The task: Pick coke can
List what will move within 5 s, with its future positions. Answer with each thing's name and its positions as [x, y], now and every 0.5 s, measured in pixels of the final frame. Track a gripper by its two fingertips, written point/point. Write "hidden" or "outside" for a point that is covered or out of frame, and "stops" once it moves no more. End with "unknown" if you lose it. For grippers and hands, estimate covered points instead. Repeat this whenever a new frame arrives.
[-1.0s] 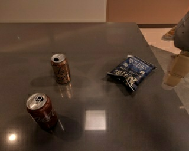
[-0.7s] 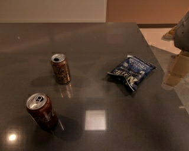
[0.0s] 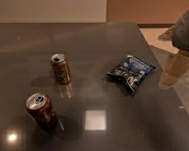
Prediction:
red coke can: [43, 111] [43, 111] [43, 111] [43, 111] [43, 111] [43, 111] [43, 111] [43, 111] [43, 111] [43, 109] [50, 101]
robot gripper: [159, 38]/[163, 88] [140, 39]/[145, 88] [116, 41]/[122, 90] [94, 46]/[100, 96] [75, 54]/[82, 106] [58, 63]/[66, 117] [43, 71]/[55, 128] [39, 77]/[50, 131] [36, 83]/[45, 129] [34, 93]/[41, 119] [41, 89]/[47, 108]

